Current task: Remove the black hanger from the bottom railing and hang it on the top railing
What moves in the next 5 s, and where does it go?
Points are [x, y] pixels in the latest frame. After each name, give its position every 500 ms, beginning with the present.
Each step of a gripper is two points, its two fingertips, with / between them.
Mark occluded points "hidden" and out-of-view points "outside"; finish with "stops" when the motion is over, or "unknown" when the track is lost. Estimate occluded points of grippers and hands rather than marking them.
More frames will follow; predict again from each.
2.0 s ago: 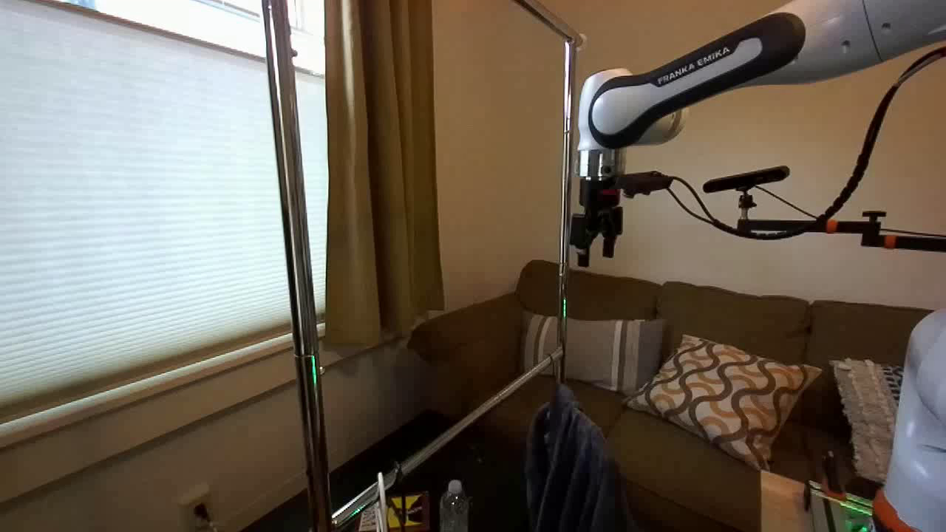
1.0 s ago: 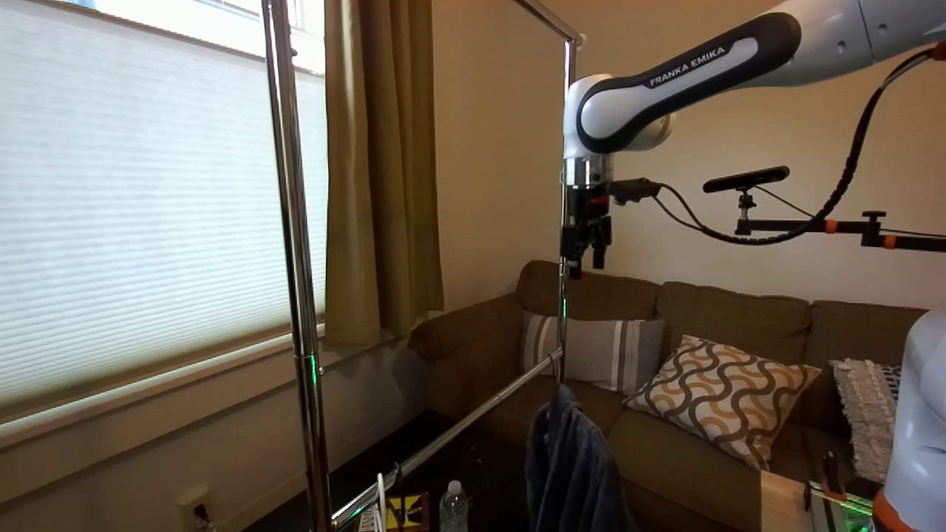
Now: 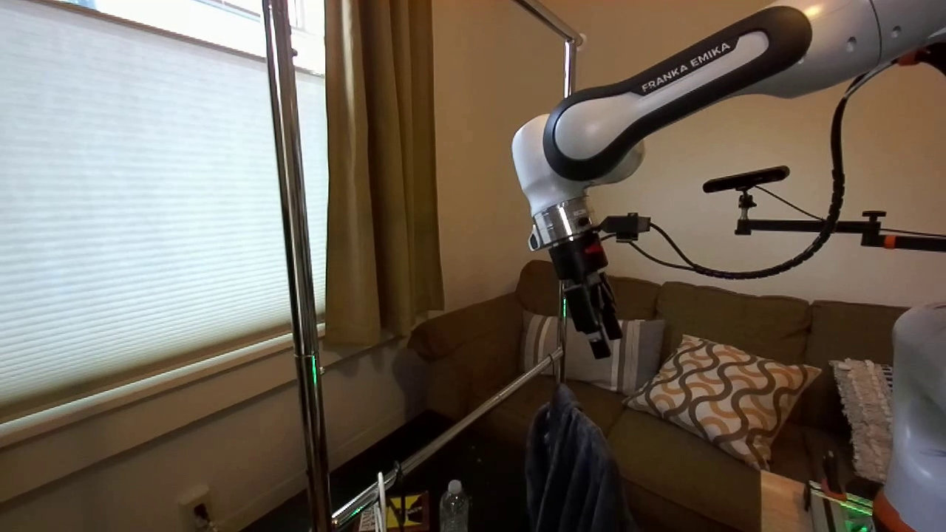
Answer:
gripper: [616, 339]/[605, 357] [590, 391]/[561, 416] [571, 511]/outside [561, 509]/outside outside outside outside outside outside outside outside

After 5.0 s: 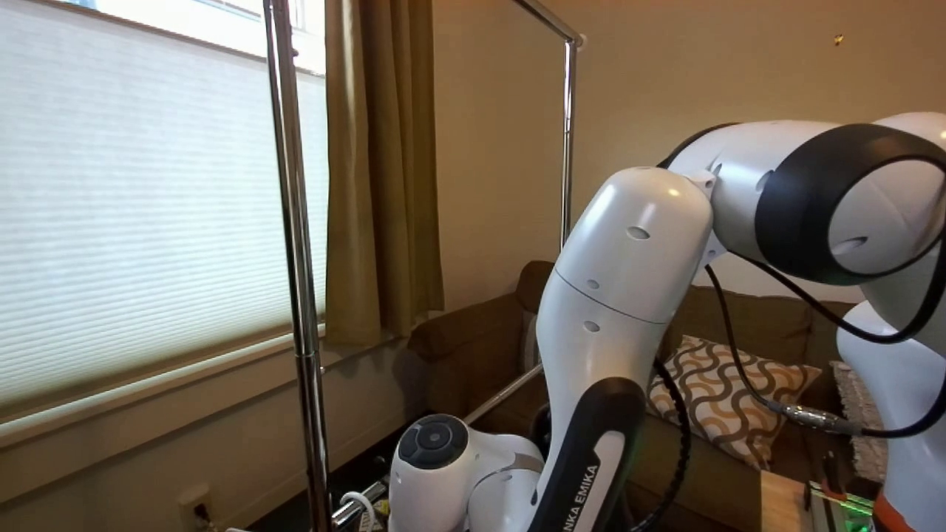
black plastic hanger: hidden hidden hidden hidden hidden hidden [544, 402] [528, 347] [502, 302] [478, 268] [449, 192]
gripper: outside outside outside outside [483, 500]/[481, 500] [528, 491]/[526, 491] [558, 439]/[556, 439] [538, 360]/[536, 361] [525, 322]/[523, 323] [511, 314]/[510, 315] [486, 221]/[484, 221]

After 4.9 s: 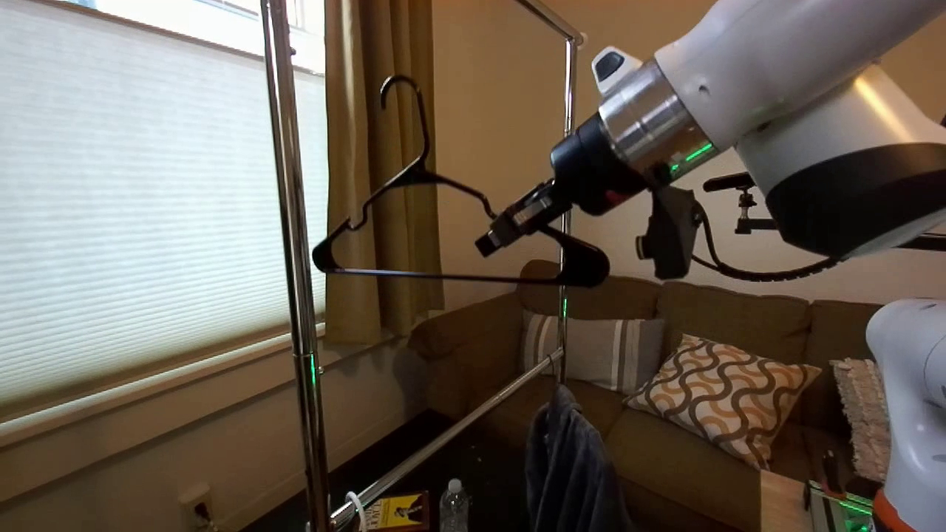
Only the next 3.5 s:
black plastic hanger: [446, 213] [455, 134] [434, 88] [410, 44] [387, 0] [343, 2] [313, 2] [307, 0]
gripper: [483, 249]/[481, 250] [490, 164]/[489, 165] [475, 127]/[474, 127] outside outside outside outside [566, 67]/[524, 54]

